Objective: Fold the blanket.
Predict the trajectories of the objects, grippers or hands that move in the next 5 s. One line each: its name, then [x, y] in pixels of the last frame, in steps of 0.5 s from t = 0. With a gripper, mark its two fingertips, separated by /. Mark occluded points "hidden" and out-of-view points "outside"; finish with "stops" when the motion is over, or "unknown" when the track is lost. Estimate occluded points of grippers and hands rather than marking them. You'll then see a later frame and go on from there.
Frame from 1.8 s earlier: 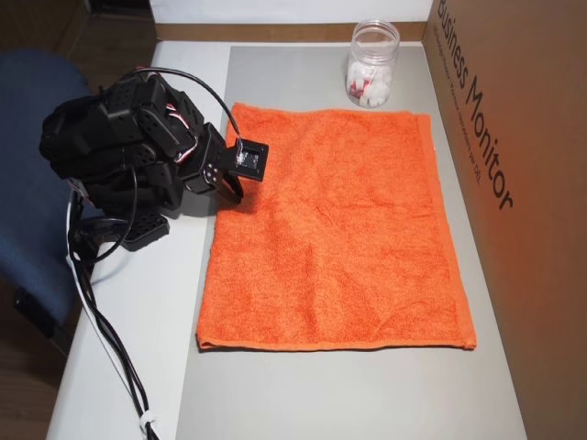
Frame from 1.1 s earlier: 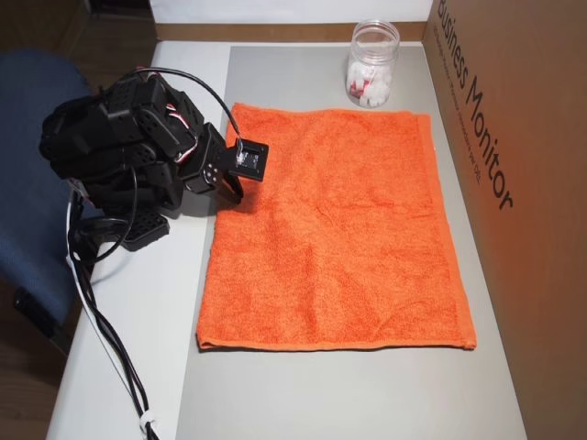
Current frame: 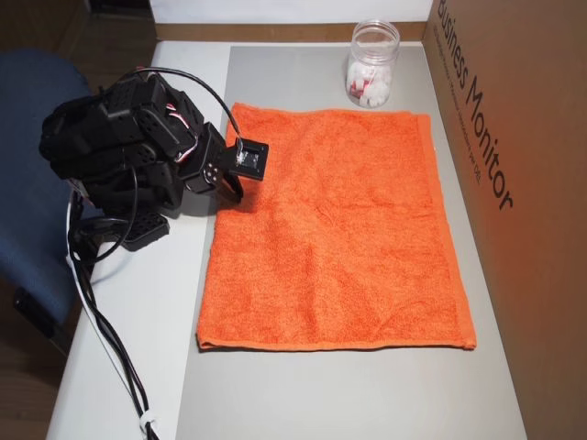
black robot gripper: [238, 203]/[242, 196] [238, 191]/[243, 184] [242, 185]/[246, 178] [237, 187]/[243, 181] [204, 194]/[213, 189] [161, 215]/[178, 209] [142, 256]/[166, 244] [134, 293]/[170, 274] [134, 324]/[183, 296] [155, 339]/[200, 309] [167, 346]/[209, 313]

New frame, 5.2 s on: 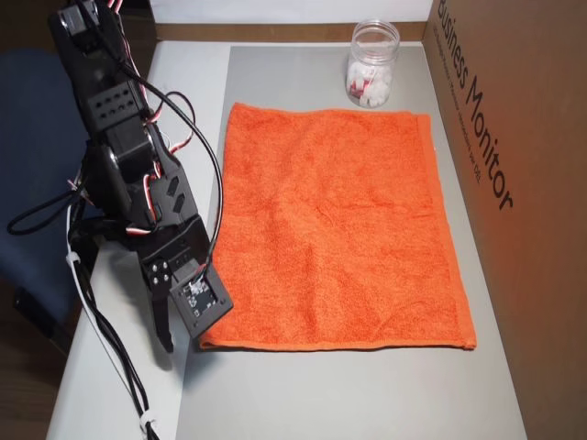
orange towel: [333, 233] [333, 233] [333, 233] [334, 234] [334, 234] [335, 234] [336, 239] [338, 240] [339, 238] [348, 234] [354, 228]
black robot gripper: [171, 351]/[212, 317] [184, 355]/[217, 324] [192, 354]/[221, 328] [199, 353]/[224, 332] [208, 350]/[226, 334] [219, 343]/[228, 335] [225, 346]/[233, 339] [228, 333]/[236, 325] [230, 314]/[238, 307] [254, 272]/[263, 259] [289, 225]/[296, 210]

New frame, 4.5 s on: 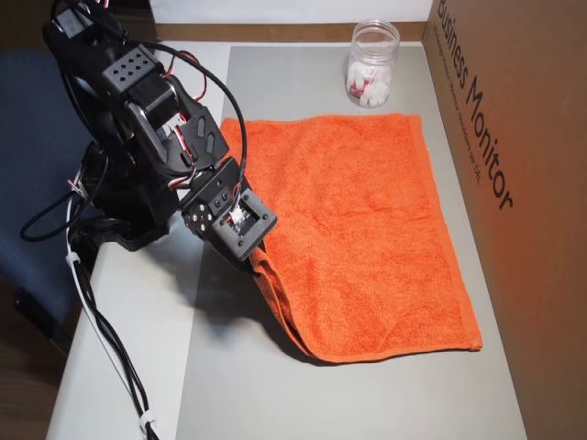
orange towel: [348, 234] [354, 228] [360, 222] [364, 211] [365, 201] [365, 195] [366, 192] [367, 195] [368, 200] stops
black robot gripper: [254, 272]/[263, 259] [289, 225]/[296, 210] [324, 177]/[329, 161] [360, 124]/[361, 107] [384, 87]/[382, 71] [396, 70]/[392, 56] [404, 68]/[399, 57] [405, 75]/[401, 65] [408, 94]/[404, 85] [411, 107]/[406, 98] [410, 115]/[404, 105]

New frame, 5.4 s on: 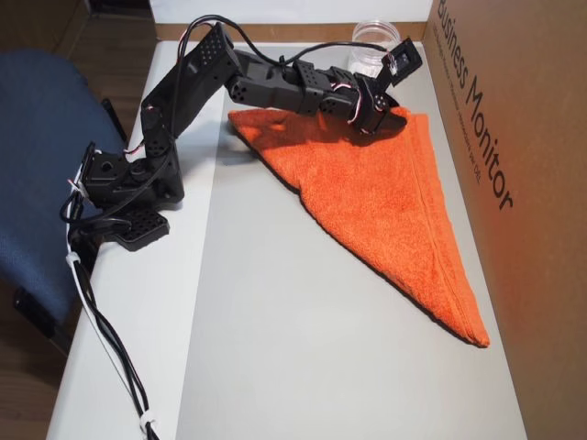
black robot gripper: [406, 122]/[401, 107] [409, 115]/[398, 104] [405, 104]/[394, 93] [411, 66]/[401, 57] [403, 43]/[392, 35] [378, 37]/[373, 27] [308, 69]/[333, 49] [266, 87]/[300, 68] [234, 95]/[271, 77] [224, 108]/[261, 91] [220, 122]/[256, 107]

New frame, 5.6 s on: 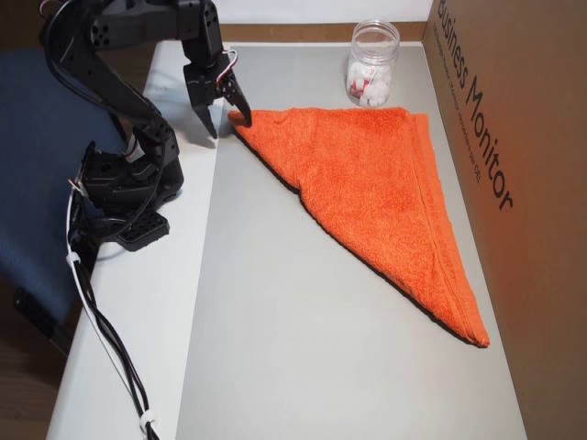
black robot gripper: [216, 138]/[249, 126] [224, 140]/[251, 128] [231, 137]/[254, 129] [235, 131]/[252, 128] [236, 128]/[250, 126] [233, 127]/[256, 118] [229, 127]/[247, 119] [230, 127]/[240, 122] [235, 120]/[244, 117] [246, 103]/[254, 102] [280, 89]/[285, 81]

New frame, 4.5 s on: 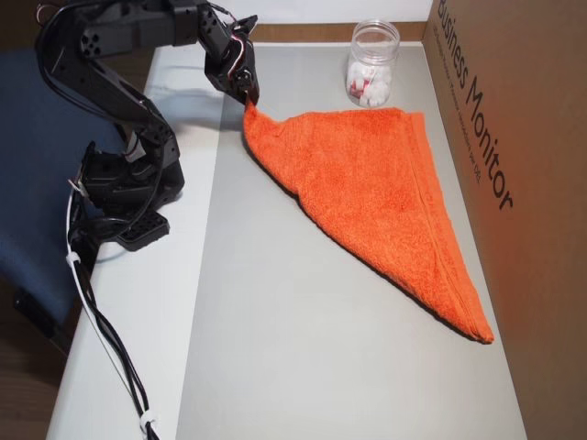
orange towel: [372, 203] [376, 201] [382, 199] [388, 196] [393, 200] [400, 217] [405, 223] [412, 230] [416, 235] [418, 238] [422, 240]
black robot gripper: [246, 103]/[254, 102] [280, 89]/[285, 81] [311, 72]/[313, 62] [341, 53]/[341, 42] [372, 62]/[371, 49] [404, 116]/[404, 103] [439, 160]/[439, 147] [465, 226]/[465, 213] [478, 282]/[478, 268] [482, 301]/[479, 285] [512, 247]/[508, 231]

